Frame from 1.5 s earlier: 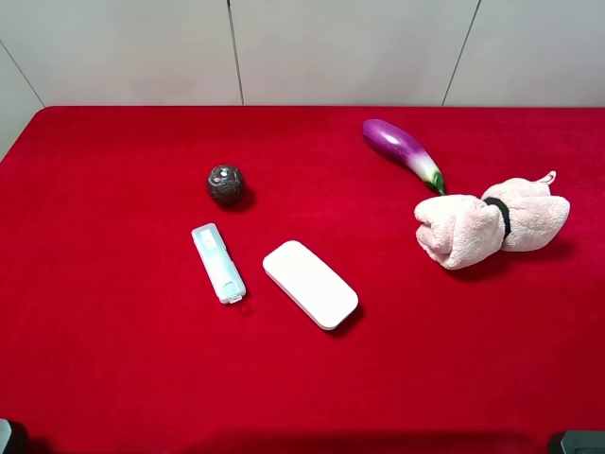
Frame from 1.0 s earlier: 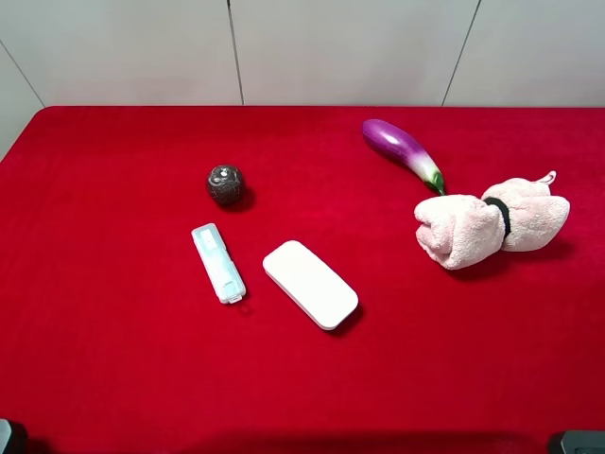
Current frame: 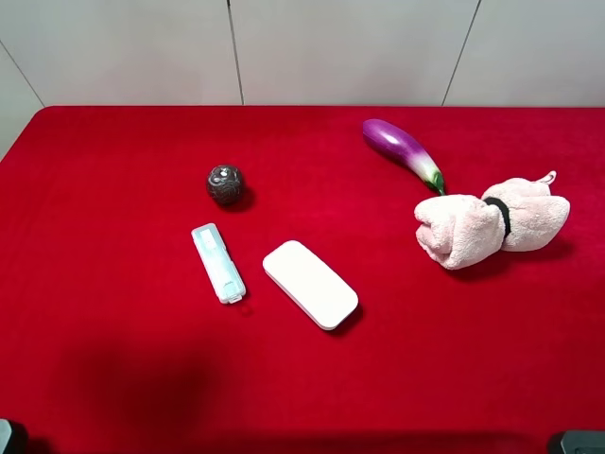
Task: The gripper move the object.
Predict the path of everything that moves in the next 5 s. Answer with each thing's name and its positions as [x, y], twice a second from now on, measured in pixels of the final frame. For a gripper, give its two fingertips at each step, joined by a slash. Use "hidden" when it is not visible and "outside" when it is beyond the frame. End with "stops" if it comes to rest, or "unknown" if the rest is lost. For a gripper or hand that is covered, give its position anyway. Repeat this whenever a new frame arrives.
dark round mangosteen: [225, 184] [225, 184] [225, 184] [225, 184] [225, 184] [225, 184] [225, 185] [226, 182] [226, 152] [238, 107] [267, 73]
black robot gripper: outside outside [192, 158]/[127, 133] [220, 177]/[161, 152] [242, 200]/[190, 173] [248, 208]/[204, 183] [243, 204]/[213, 188] [242, 198]/[214, 184] [243, 168]/[214, 155] [258, 124]/[226, 112] [290, 91]/[254, 81]

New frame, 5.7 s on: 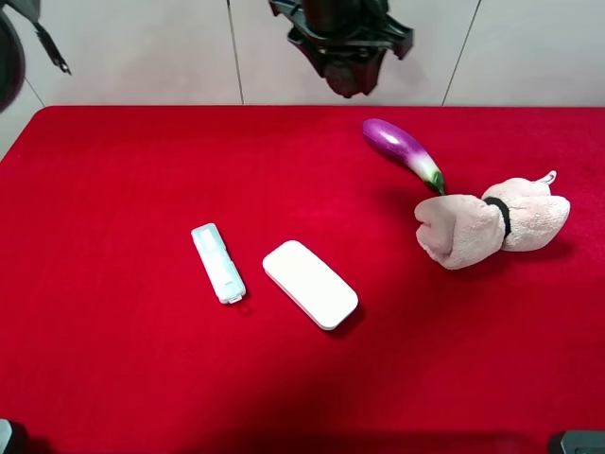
dark round mangosteen: [346, 74] [405, 104] [467, 138] [496, 173] [507, 218] [508, 253] [503, 278] [500, 295] [495, 305] [492, 312] [491, 318]
black robot gripper: [368, 94]/[330, 80] [428, 128]/[388, 109] [491, 167]/[449, 140] [518, 205]/[477, 174] [528, 250]/[487, 216] [526, 285]/[488, 250] [518, 310]/[484, 274] [513, 326]/[482, 289] [509, 335]/[479, 298] [513, 340]/[469, 295] [523, 342]/[461, 285]

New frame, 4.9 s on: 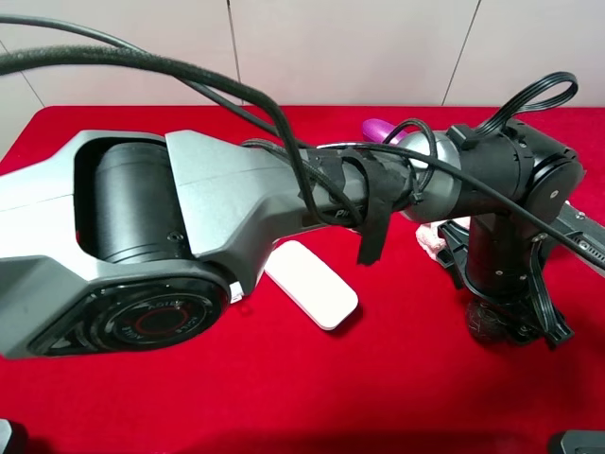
black robot gripper: [521, 344]/[458, 288] [527, 325]/[467, 266] [532, 291]/[468, 230] [545, 230]/[471, 170] [512, 178]/[432, 116] [434, 155]/[348, 91] [355, 133]/[265, 65] [293, 146]/[203, 80] outside outside outside

